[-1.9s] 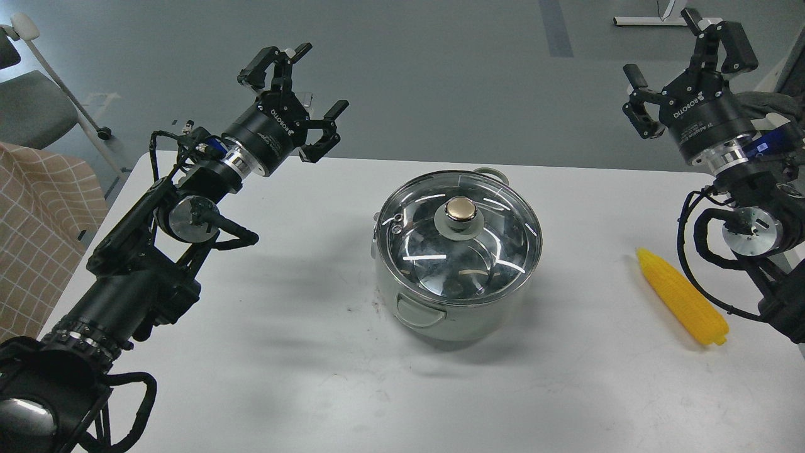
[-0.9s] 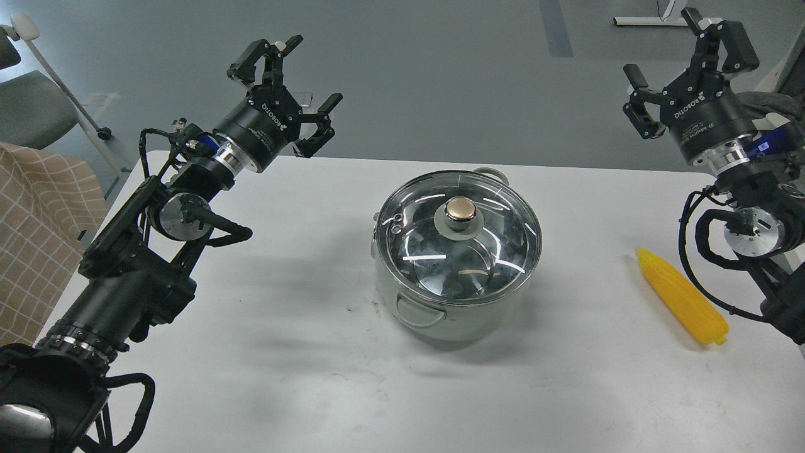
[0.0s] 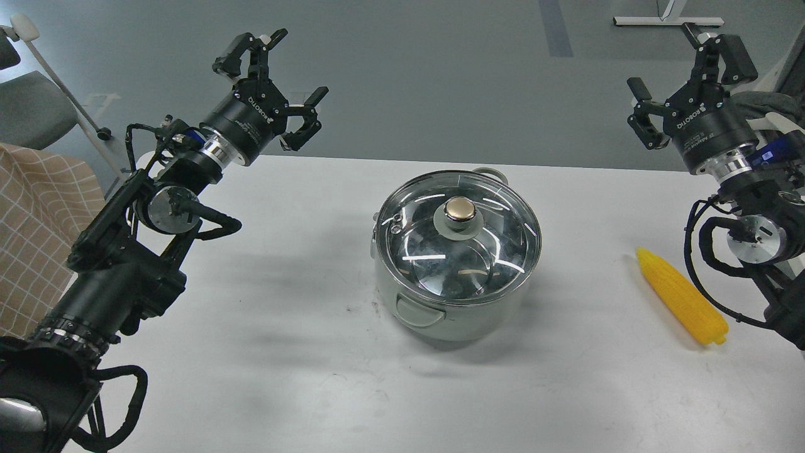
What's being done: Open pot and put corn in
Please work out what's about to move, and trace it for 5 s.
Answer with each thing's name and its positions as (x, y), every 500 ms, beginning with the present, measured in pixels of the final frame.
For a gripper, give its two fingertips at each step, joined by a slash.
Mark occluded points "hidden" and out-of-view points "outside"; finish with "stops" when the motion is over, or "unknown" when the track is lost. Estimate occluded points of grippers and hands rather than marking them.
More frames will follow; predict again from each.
glass pot lid: (459, 237) (459, 237) (459, 237) (459, 237) (459, 237) (459, 237) (459, 237) (459, 237) (467, 228) (378, 166) (297, 195)
robot's left gripper: (283, 33)/(322, 86) (256, 28)/(300, 76) outside/(322, 35) (450, 36)/(412, 27) (487, 199)/(459, 148) (484, 218)/(456, 173) (480, 235)/(455, 195) (476, 224)/(463, 204) (482, 212)/(477, 204) (400, 142)/(395, 133) (264, 177)/(257, 168)
robot's right gripper: (686, 31)/(634, 81) (688, 34)/(638, 84) (689, 35)/(638, 85) (687, 41)/(636, 90) (683, 52)/(633, 100) (679, 55)/(631, 103) stops

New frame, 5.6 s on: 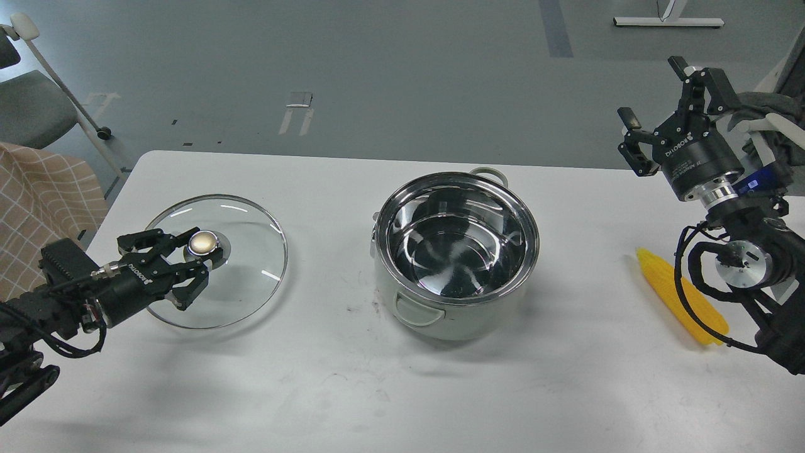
glass pot lid: (215, 262) (223, 274) (226, 286) stops
yellow corn cob: (683, 297) (683, 297) (683, 297) (683, 297) (683, 297) (683, 297) (684, 295) (688, 289) (696, 177) (560, 157) (482, 203)
robot's left gripper: (217, 244)/(209, 237) (231, 263)/(215, 251) (233, 273)/(205, 250) (219, 181)/(180, 167) (188, 4)/(207, 53) (237, 1)/(263, 51) (240, 5)/(266, 55) (235, 0)/(262, 51) (241, 0)/(267, 52) (244, 1)/(269, 53) (248, 6)/(271, 58)
robot's right gripper: (673, 64)/(625, 110) (672, 68)/(624, 115) (671, 73)/(624, 119) (696, 56)/(646, 104) (688, 96)/(686, 136) (715, 254)/(762, 248) (681, 302)/(723, 292) (682, 307)/(682, 307) (707, 189)/(707, 189) (561, 149)/(561, 149) (475, 231)/(475, 231)

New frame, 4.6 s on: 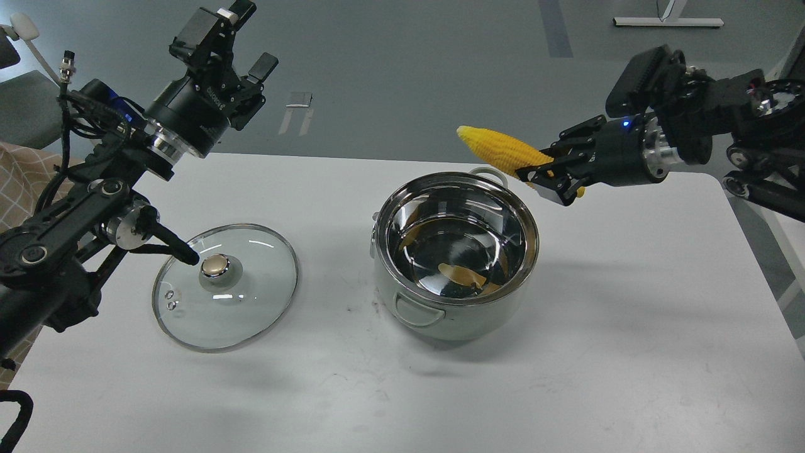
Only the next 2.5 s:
yellow corn cob: (521, 160) (472, 215) (467, 235) (461, 239) (458, 252) (460, 253)
robot's right gripper: (530, 175)/(530, 175) (471, 236)/(471, 236) (474, 251)/(477, 245) (466, 259)/(475, 240) (469, 270)/(489, 228) (468, 112)/(505, 96)

